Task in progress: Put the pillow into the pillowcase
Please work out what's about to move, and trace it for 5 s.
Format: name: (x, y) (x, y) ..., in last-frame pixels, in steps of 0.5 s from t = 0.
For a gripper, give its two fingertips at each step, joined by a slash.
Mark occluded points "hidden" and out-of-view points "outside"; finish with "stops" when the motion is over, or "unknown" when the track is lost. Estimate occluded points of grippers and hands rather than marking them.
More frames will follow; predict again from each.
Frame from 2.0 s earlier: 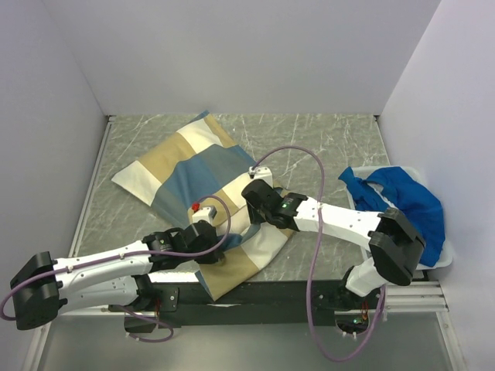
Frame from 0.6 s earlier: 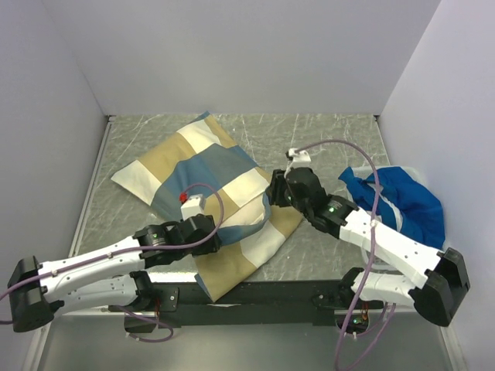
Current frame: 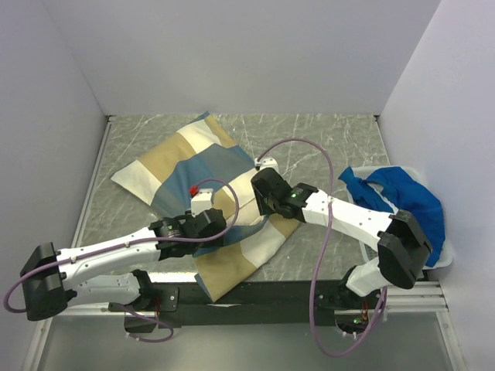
checked pillowcase with pillow: (209, 193) (209, 193) (209, 193) (209, 193) (209, 193) (210, 192) (217, 170) (209, 190) (203, 209) stops
robot's left gripper: (206, 234)/(223, 234) (208, 230)/(208, 230) (199, 229)/(211, 228) (210, 217)/(228, 218) (223, 214)/(231, 215) (233, 204)/(233, 204) (240, 162)/(240, 162) (248, 166)/(248, 166) (255, 183)/(258, 183) (271, 177)/(271, 177) (249, 170)/(264, 167)
robot's right gripper: (262, 205)/(271, 202) (263, 187)/(263, 187) (262, 191)/(264, 191) (264, 191)/(279, 190) (260, 210)/(273, 209) (251, 210)/(251, 210) (219, 135)/(219, 135) (228, 176)/(228, 176) (240, 172)/(259, 174) (278, 174)/(299, 179) (280, 206)/(297, 210)

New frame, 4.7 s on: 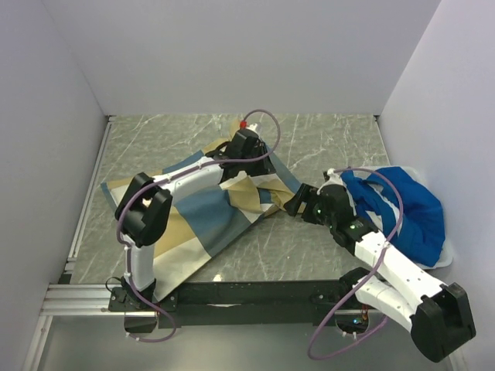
checked pillowcase with pillow: (203, 209) (203, 209) (203, 209) (212, 202) (241, 182) (238, 180) (227, 180) (220, 181) stops
robot's left gripper: (271, 172)/(275, 171) (204, 172)/(220, 162) (150, 196)/(163, 174) (148, 189)/(160, 169) (152, 184)/(166, 164) (181, 181)/(183, 180) (144, 163)/(153, 155) (188, 172)/(204, 165) (216, 223)/(233, 217) (238, 217)/(253, 215) (237, 212)/(247, 213)
robot's right gripper: (285, 204)/(303, 210) (262, 191)/(282, 190) (233, 176)/(253, 171) (242, 157)/(242, 157) (271, 149)/(271, 149) (271, 150)/(271, 150) (257, 158)/(260, 159) (296, 166)/(313, 173) (300, 189)/(314, 197) stops

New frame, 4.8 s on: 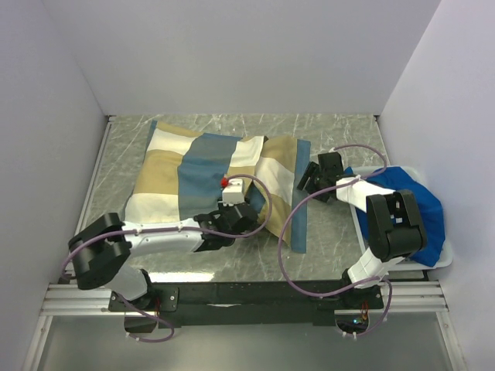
checked pillowcase with pillow: (220, 181) (220, 182) (219, 184) (219, 190) (219, 197) (218, 203) (220, 192) (226, 192) (232, 196) stops
robot's left gripper: (236, 214)/(248, 214) (243, 214)/(243, 214) (235, 227)/(235, 227) (232, 237)/(232, 237) (221, 250)/(221, 250) (209, 252)/(209, 252) (211, 246)/(211, 246) (222, 237)/(222, 237) (226, 244)/(226, 244) (226, 242)/(226, 242) (224, 249)/(224, 249)
robot's right gripper: (298, 188)/(313, 196) (298, 184)/(312, 191) (304, 186)/(305, 186) (326, 174)/(326, 174) (268, 145)/(283, 145) (259, 171)/(272, 172) (275, 156)/(275, 156) (283, 139)/(294, 141) (284, 162)/(288, 162) (242, 207)/(250, 207) (248, 188)/(261, 192)

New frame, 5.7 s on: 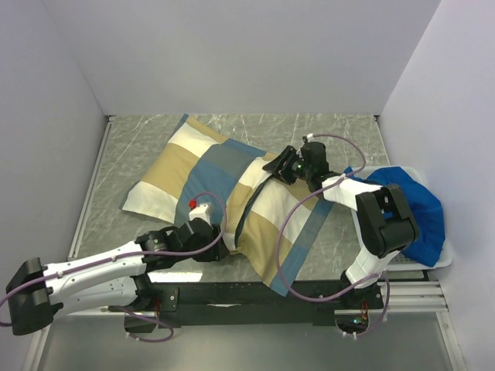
robot's left gripper: (216, 252)/(228, 252) (228, 233)/(242, 235) (236, 228)/(236, 228) (240, 234)/(240, 234) (229, 230)/(248, 235) (228, 197)/(241, 199) (242, 200)/(243, 200) (246, 193)/(246, 193) (247, 207)/(247, 207) (255, 217)/(257, 217) (256, 216)/(271, 219)
robot's right gripper: (264, 167)/(270, 173) (264, 161)/(269, 167) (258, 170)/(262, 176) (247, 166)/(252, 175) (243, 172)/(248, 180) (247, 173)/(252, 181) (255, 181)/(259, 186) (243, 187)/(246, 190) (248, 180)/(251, 184) (277, 169)/(279, 173) (294, 165)/(298, 170)

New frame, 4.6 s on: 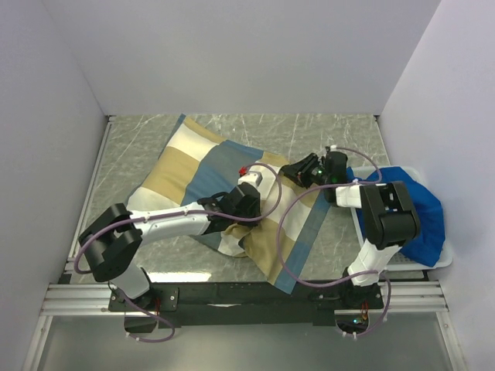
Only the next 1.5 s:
robot's left gripper: (257, 217)/(261, 218) (255, 213)/(272, 216) (226, 209)/(245, 209) (206, 220)/(225, 217)
robot's right gripper: (282, 169)/(284, 173) (293, 166)/(297, 171) (280, 194)/(291, 197) (291, 213)/(308, 216)

